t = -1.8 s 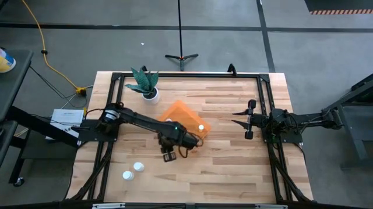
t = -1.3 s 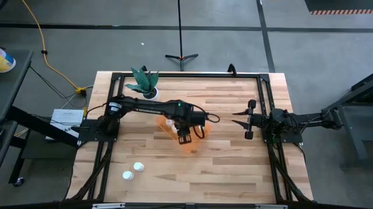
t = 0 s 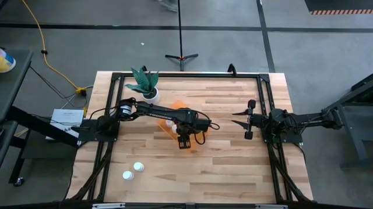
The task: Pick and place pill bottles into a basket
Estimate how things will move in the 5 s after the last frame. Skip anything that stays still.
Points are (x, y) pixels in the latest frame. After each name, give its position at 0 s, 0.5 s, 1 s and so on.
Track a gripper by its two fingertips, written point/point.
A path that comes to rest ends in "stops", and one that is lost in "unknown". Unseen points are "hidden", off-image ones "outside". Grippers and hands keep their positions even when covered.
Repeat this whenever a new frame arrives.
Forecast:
robot's left gripper: (181, 132)/(182, 139) (182, 127)/(183, 140) (173, 138)/(177, 151) (174, 142)/(175, 153) (195, 136)/(196, 146) (202, 133)/(202, 141) (172, 130)/(174, 138) (145, 148)/(149, 155) (134, 159)/(141, 164) (135, 164)/(141, 169) (135, 164)/(141, 169)

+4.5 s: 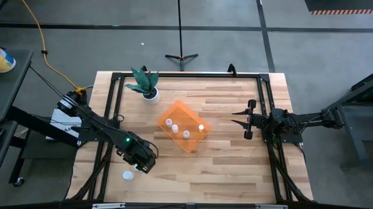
large white pill bottle: (139, 167) hidden hidden hidden hidden hidden hidden hidden hidden hidden (184, 121)
robot's left gripper: (135, 164)/(141, 169) (135, 164)/(141, 169) (134, 163)/(140, 168) (134, 164)/(140, 170) (135, 164)/(141, 169) (150, 158)/(151, 167) (149, 148)/(150, 157) (150, 145)/(150, 157) (150, 146)/(150, 156) (169, 131)/(171, 140) (188, 112)/(193, 119)

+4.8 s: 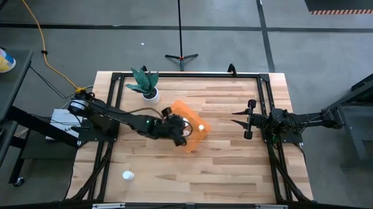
large white pill bottle: (184, 123) (184, 119) (185, 115) (186, 116) (186, 117) (193, 134) stops
robot's left gripper: (183, 119)/(186, 126) (188, 110)/(192, 117) (186, 110)/(191, 117) (187, 112)/(192, 118) (187, 112)/(192, 119) (189, 108)/(197, 120) (195, 114)/(200, 129) (174, 147)/(178, 162) (133, 162)/(146, 169) (124, 172)/(137, 179) (120, 173)/(132, 180)

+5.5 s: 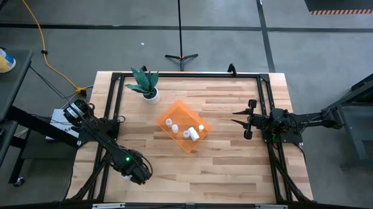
large white pill bottle: (128, 175) hidden hidden (180, 123) (177, 117) stops
robot's left gripper: (122, 172)/(132, 179) (125, 173)/(131, 178) (156, 147)/(159, 153) (177, 117)/(180, 123) (174, 112)/(178, 118) (174, 112)/(178, 119) (193, 103)/(194, 110) (173, 113)/(173, 114) (155, 117)/(155, 118) (148, 118)/(148, 119) (147, 118)/(147, 120)

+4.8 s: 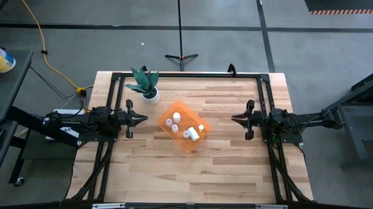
robot's left gripper: (147, 117)/(147, 119) (147, 120)/(147, 122) (147, 122)/(147, 125) stops

